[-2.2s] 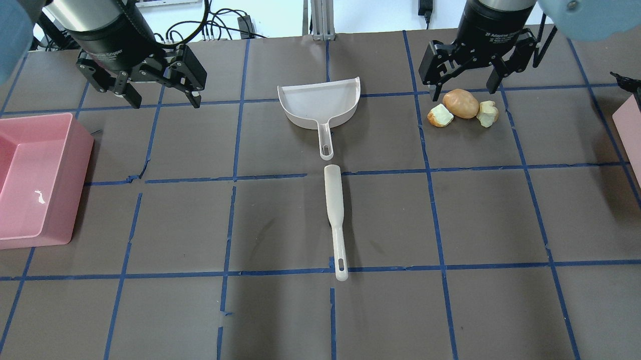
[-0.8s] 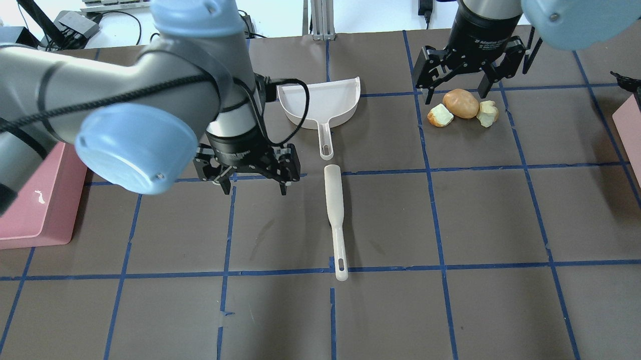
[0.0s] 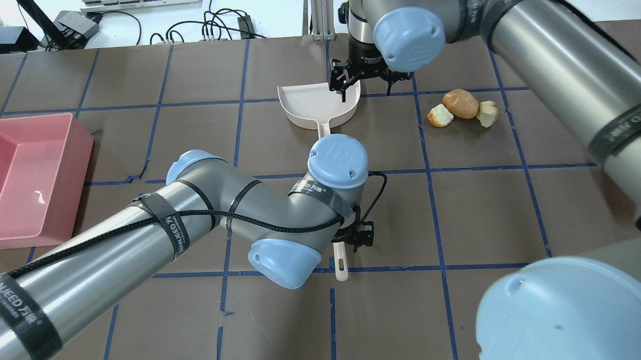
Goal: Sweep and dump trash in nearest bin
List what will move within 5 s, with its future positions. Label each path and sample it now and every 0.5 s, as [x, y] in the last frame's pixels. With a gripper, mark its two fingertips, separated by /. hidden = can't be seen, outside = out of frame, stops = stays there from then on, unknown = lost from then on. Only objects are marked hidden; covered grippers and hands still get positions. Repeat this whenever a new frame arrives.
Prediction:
white dustpan: [320, 109] [320, 109] [320, 109] [320, 109] [320, 108] [325, 102] [355, 74] [405, 61] [485, 72] [554, 98] [565, 118]
white hand brush: [337, 218] [337, 218] [337, 218] [337, 218] [337, 218] [338, 216] [338, 212] [349, 186] [374, 131] [403, 77] [415, 66]
robot's left gripper: [310, 243]/[351, 246] [321, 247]/[357, 250] [323, 248]/[356, 251] [327, 251]/[350, 253] [334, 252]/[343, 253] [333, 252]/[342, 252] [332, 248]/[341, 248] [341, 220]/[350, 220] [365, 163]/[375, 163] [385, 126]/[394, 126] [396, 117]/[405, 117]
robot's right gripper: [350, 97]/[390, 92] [317, 118]/[354, 114] [309, 132]/[343, 128] [309, 137]/[341, 134] [312, 140]/[334, 138] [322, 133]/[334, 132] [354, 109]/[367, 109] [441, 90]/[456, 88] [555, 96]/[569, 91] [616, 131]/[626, 124] [640, 148]/outside

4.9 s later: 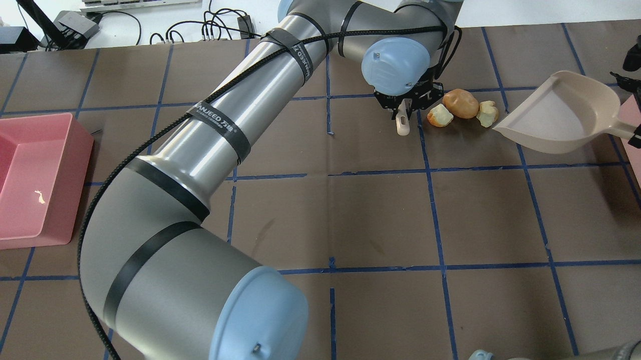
white dustpan: [565, 114] [565, 127] [558, 136] [552, 139] [549, 138] [546, 138] [544, 135] [533, 130] [535, 128] [541, 101] [585, 85]
white hand brush: [415, 64] [418, 73] [428, 88] [450, 104] [480, 117] [509, 130] [521, 137] [548, 141] [532, 111] [406, 90] [324, 152]
round brown bread roll: [461, 103] [461, 103] [461, 103] hidden hidden hidden hidden hidden hidden [550, 97] [599, 90]
bread chunk with orange crust: [440, 116] [440, 116] hidden hidden hidden hidden hidden hidden hidden [501, 101] [546, 90]
pale bread chunk: [488, 113] [488, 113] [488, 113] [501, 114] [523, 115] [546, 117] hidden hidden hidden [547, 74] [602, 63]
robot's left gripper: [394, 116]/[403, 116] [396, 122]/[404, 123] [403, 133]/[411, 135] [412, 139]/[420, 141] [439, 147]/[447, 149] [477, 160]/[486, 163] [494, 172]/[503, 176] [513, 177]/[523, 181] [494, 151]/[504, 154] [393, 138]/[403, 140] [313, 208]/[322, 209]
robot's right gripper: [632, 144]/[640, 136] [635, 159]/[640, 151] [619, 165]/[624, 157] [612, 167]/[618, 158] [606, 166]/[612, 157] [598, 163]/[603, 155] [592, 160]/[597, 152] [588, 159]/[593, 151] [590, 156]/[595, 148] [594, 135]/[600, 126] [635, 121]/outside

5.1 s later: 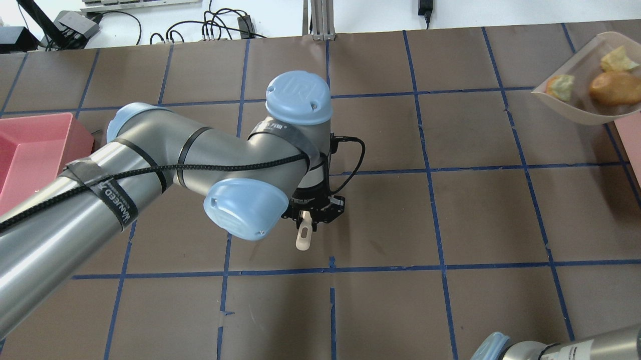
white hand brush: [306, 173] [306, 194] [317, 207] [321, 211] [330, 217] [334, 219] stops
robot's left gripper: [303, 223]/[313, 224] [302, 238]/[311, 238] [317, 240]/[326, 240] [321, 242]/[329, 242] [326, 249]/[335, 249] [328, 251]/[337, 252] [323, 251]/[341, 252] [321, 241]/[347, 243] [297, 182]/[334, 187] [248, 127]/[294, 131] [210, 102]/[257, 105]

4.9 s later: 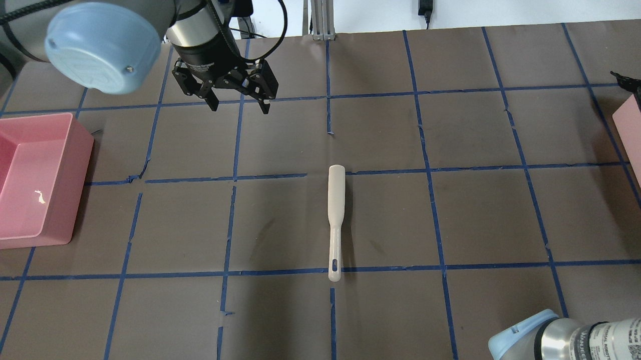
robot's left gripper: [219, 107]/[265, 109] [197, 101]/[245, 104] [185, 98]/[234, 102] [180, 97]/[229, 102] [181, 97]/[230, 102] [181, 97]/[230, 102] [180, 97]/[230, 102] [181, 101]/[231, 105] stops

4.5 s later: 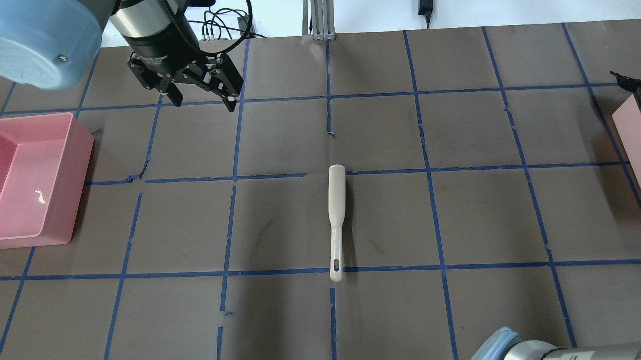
white dustpan: hidden hidden [544, 63] [483, 71] [410, 81] [344, 93] [327, 111] [328, 114] stops
robot's right gripper: outside outside [536, 99]/[552, 98] [421, 99]/[436, 99] [355, 117]/[368, 119] [328, 136]/[341, 136] [326, 145]/[338, 144] [327, 146]/[339, 146] [322, 143]/[345, 143] [323, 128]/[354, 128] [373, 87]/[414, 88]

